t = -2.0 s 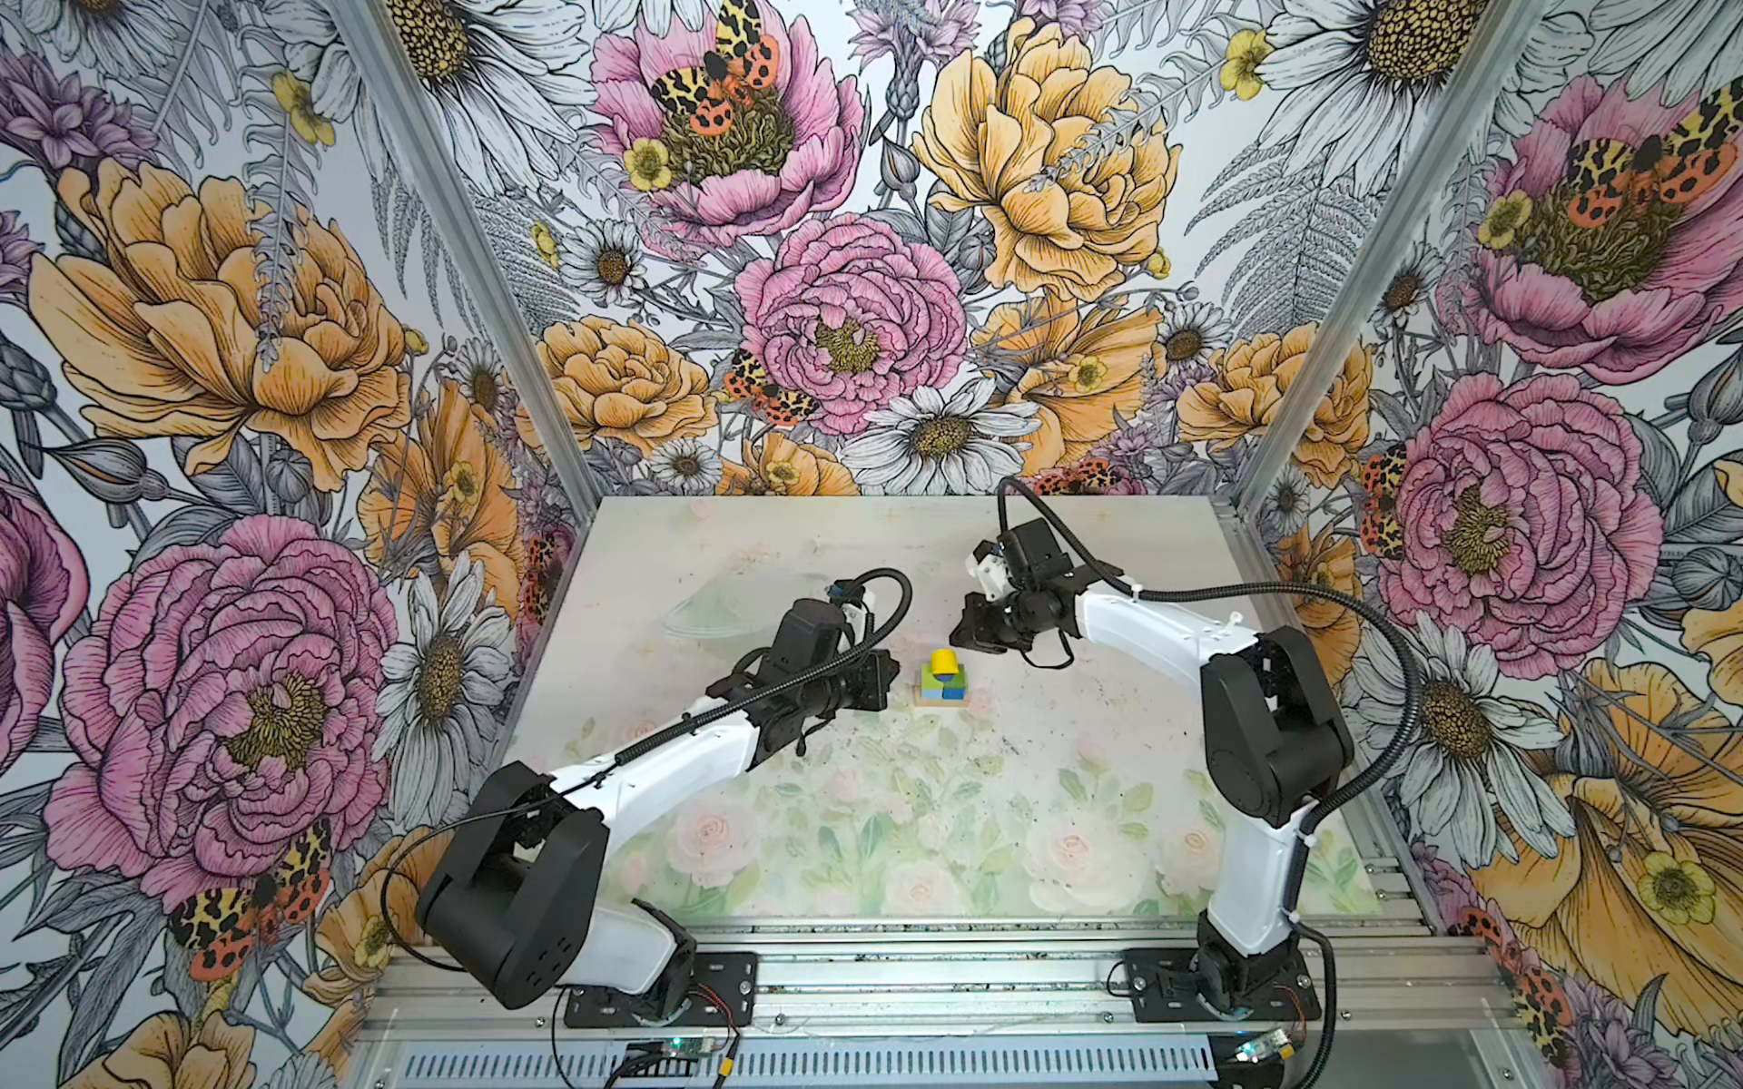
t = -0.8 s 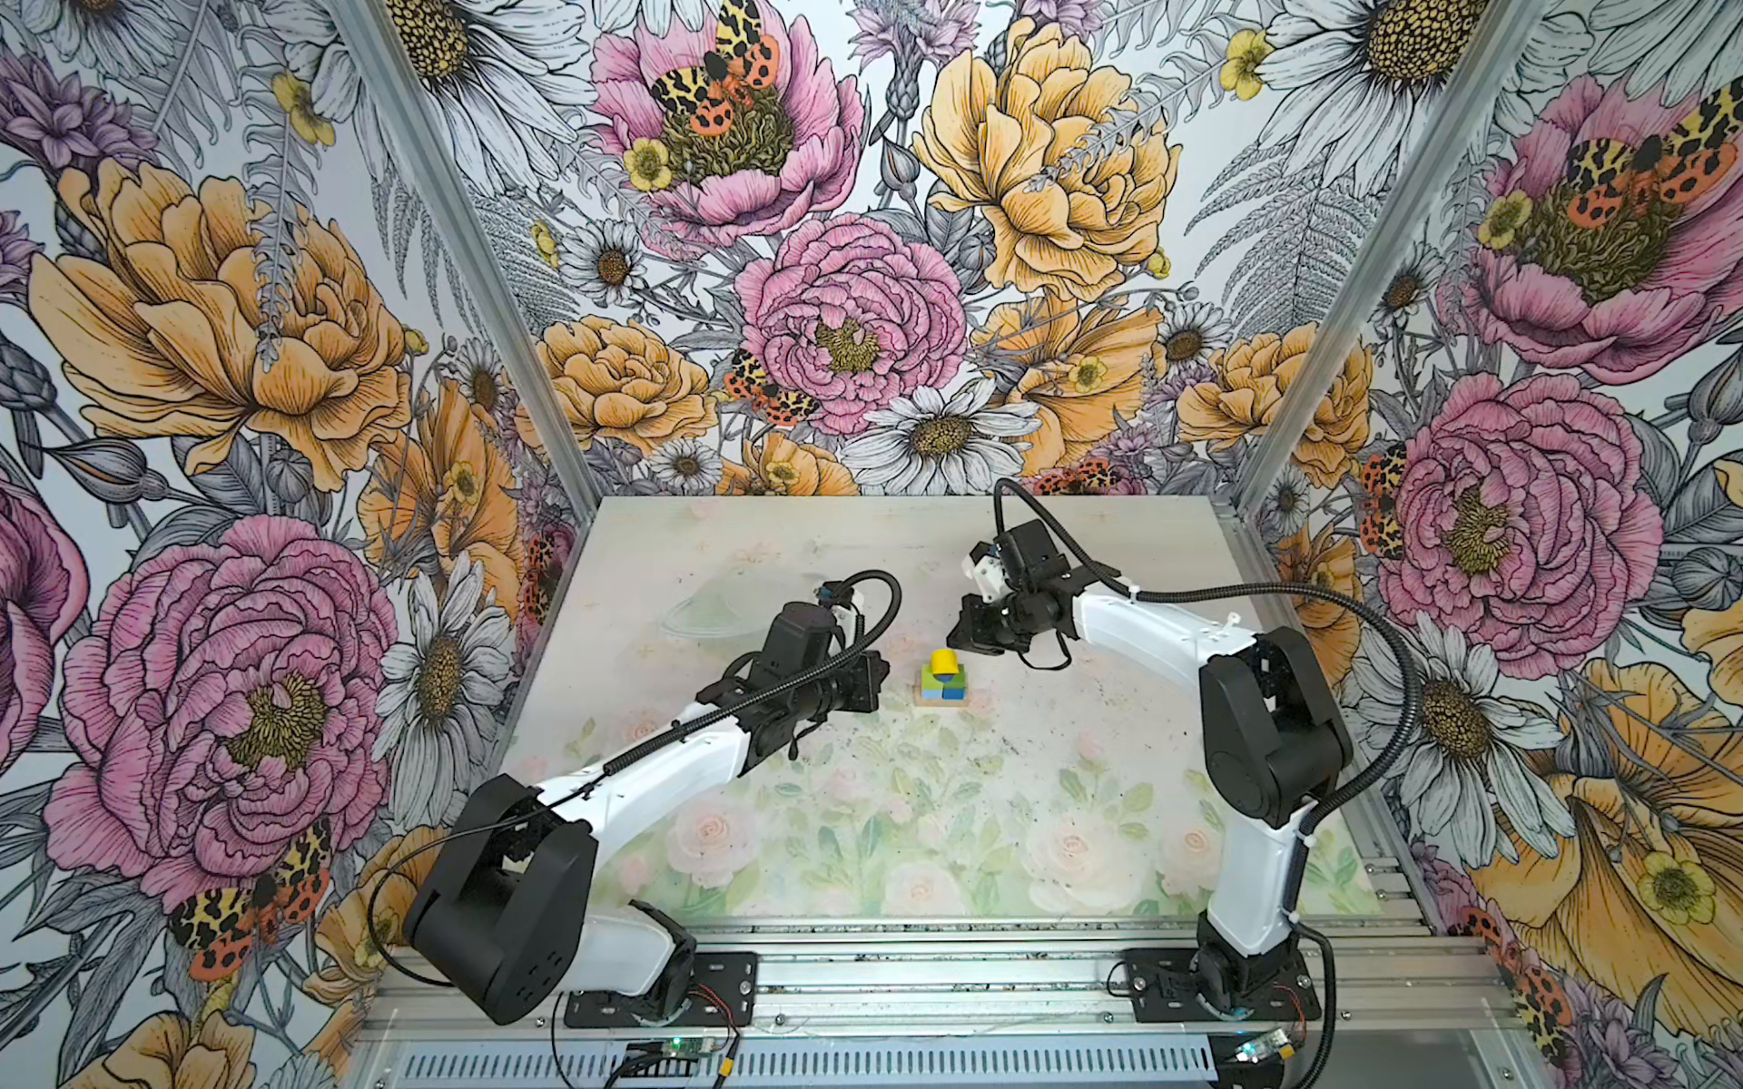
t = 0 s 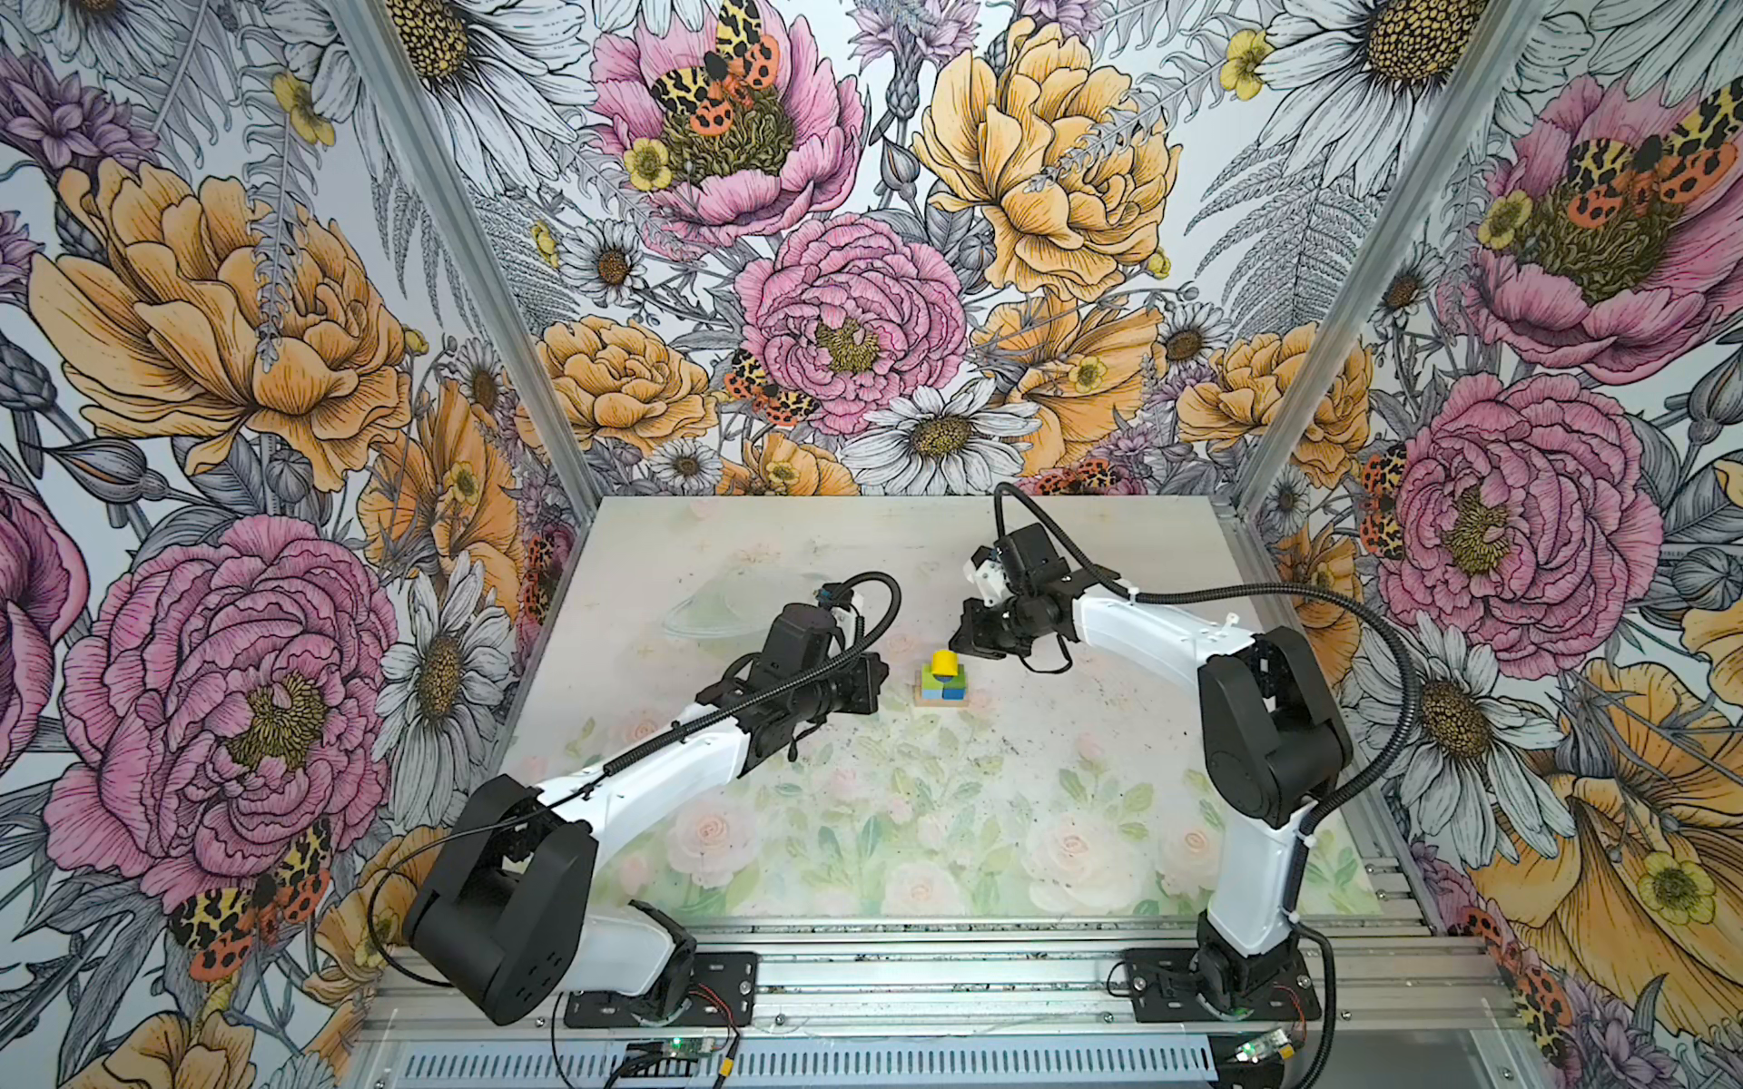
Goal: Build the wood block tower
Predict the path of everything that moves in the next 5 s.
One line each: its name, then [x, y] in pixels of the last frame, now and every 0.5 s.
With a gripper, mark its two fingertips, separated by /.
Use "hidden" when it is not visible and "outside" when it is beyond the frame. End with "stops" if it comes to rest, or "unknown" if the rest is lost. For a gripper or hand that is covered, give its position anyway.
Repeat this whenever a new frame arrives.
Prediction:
robot's left gripper: [885, 671]/[886, 671] [887, 662]/[888, 662] [910, 628]/[911, 628] [927, 629]/[928, 629] [936, 635]/[936, 636] stops
robot's right gripper: [951, 647]/[951, 647] [977, 621]/[978, 621] [988, 659]/[989, 660] stops

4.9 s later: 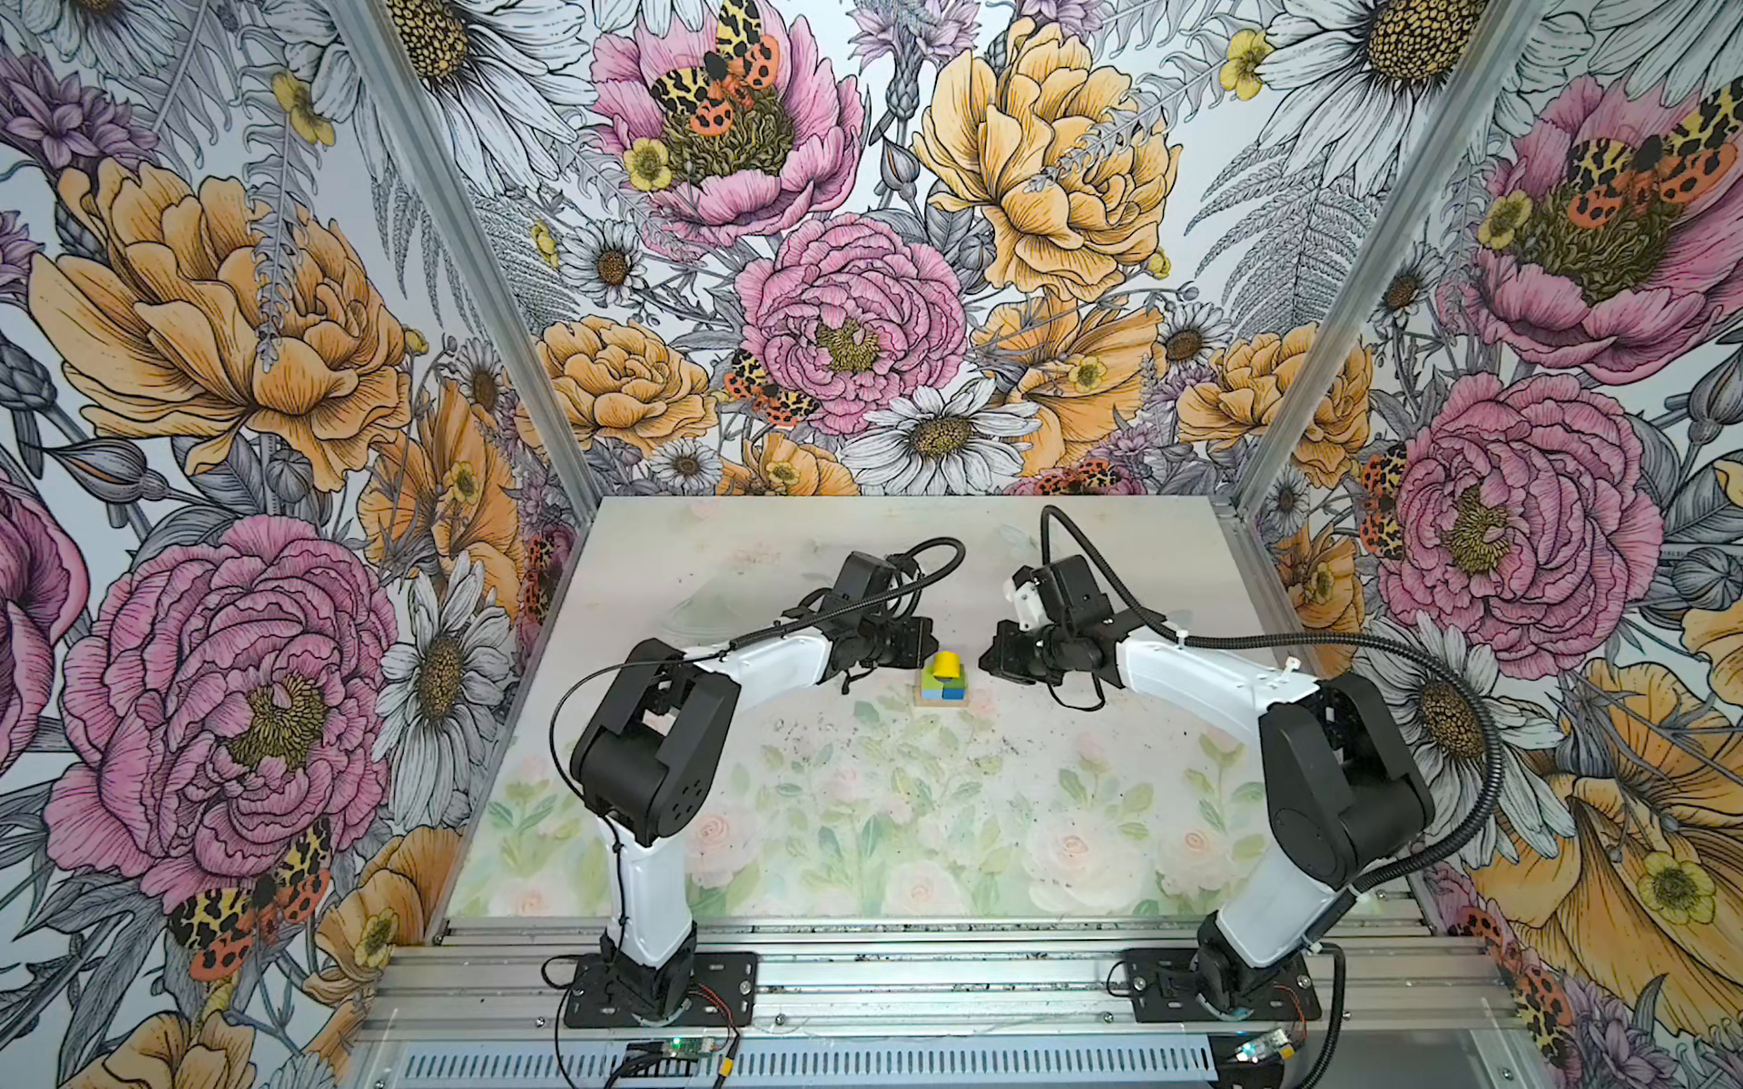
robot's right gripper: [981, 664]/[982, 664] [968, 656]/[969, 656] [963, 658]/[964, 659] [960, 660]/[961, 660] [959, 660]/[960, 660] [966, 650]/[967, 651] [955, 689]/[956, 689] [956, 693]/[957, 693] [949, 684]/[950, 684] stops

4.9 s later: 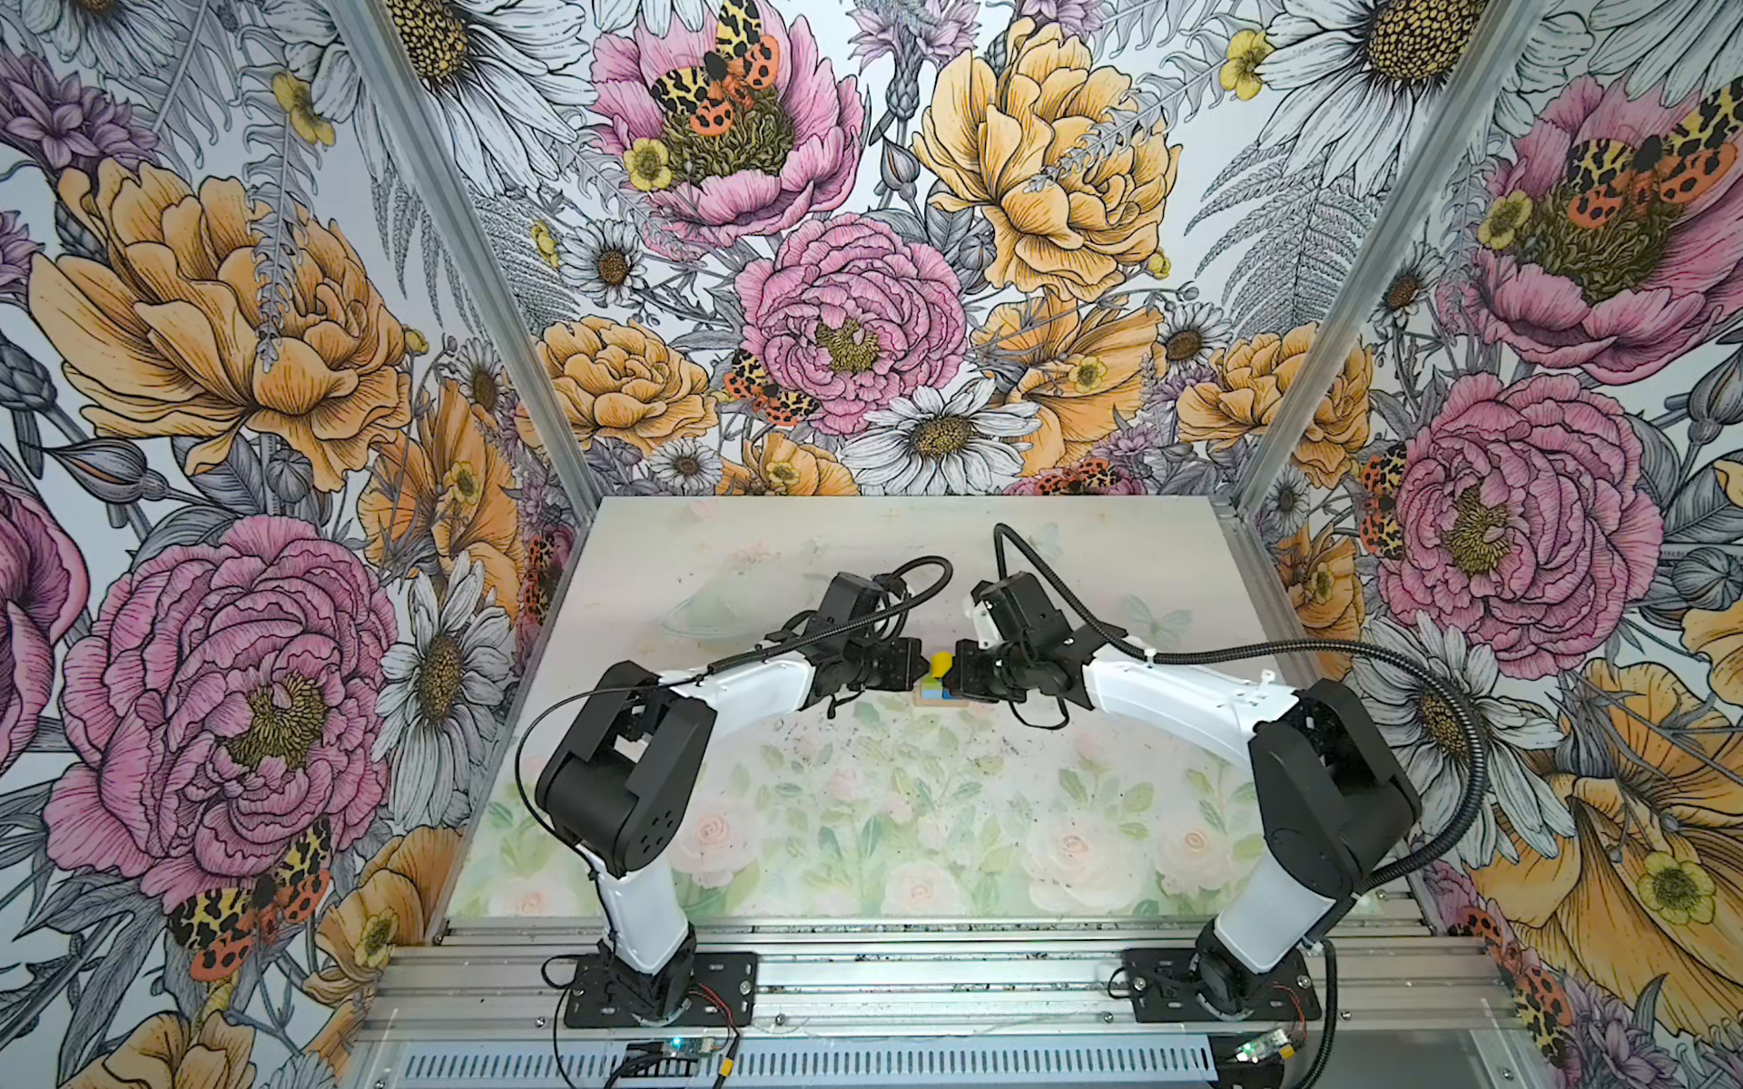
robot's left gripper: [927, 668]/[928, 668] [928, 666]/[929, 666] [929, 665]/[929, 665] [929, 665]/[929, 665] [929, 665]/[929, 665] [929, 665]/[929, 665] [929, 665]/[929, 665] [928, 664]/[928, 664] [896, 630]/[897, 630] [793, 594]/[811, 595] [641, 643]/[719, 626]
robot's right gripper: [945, 682]/[946, 682] [943, 679]/[944, 679] [942, 679]/[943, 679] [942, 680]/[943, 680] [942, 679]/[943, 679] [942, 681]/[943, 681] [943, 677]/[944, 678] [943, 676]/[944, 676] [963, 647]/[964, 647] [1068, 606]/[1077, 609] [1117, 610]/[1185, 637]

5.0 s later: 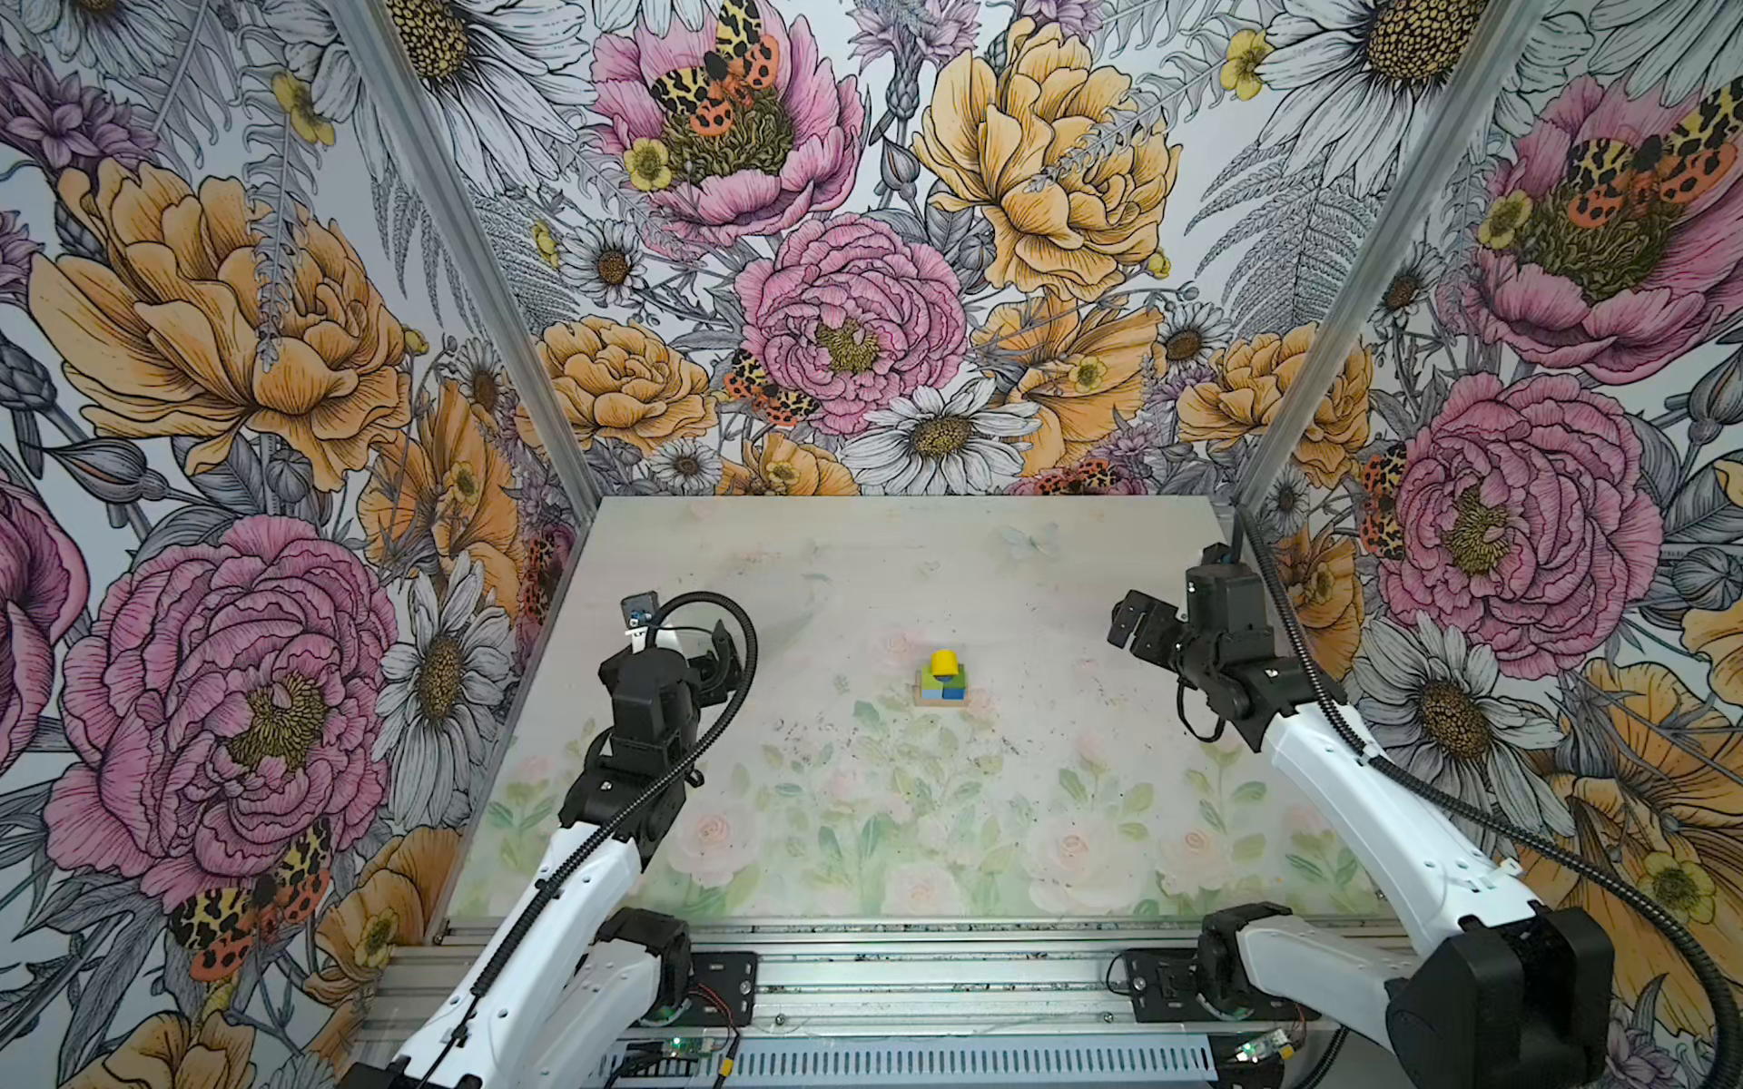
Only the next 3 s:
robot's left gripper: [641, 643]/[719, 626] [622, 685]/[695, 666] [645, 656]/[716, 645] [661, 631]/[732, 628] [670, 635]/[738, 633] [658, 630]/[725, 623] [657, 631]/[724, 623]
robot's right gripper: [1117, 610]/[1185, 637] [1163, 651]/[1237, 679] [1157, 648]/[1233, 663] [1136, 635]/[1210, 642] [1129, 643]/[1201, 645] [1145, 626]/[1215, 636] [1144, 627]/[1214, 637]

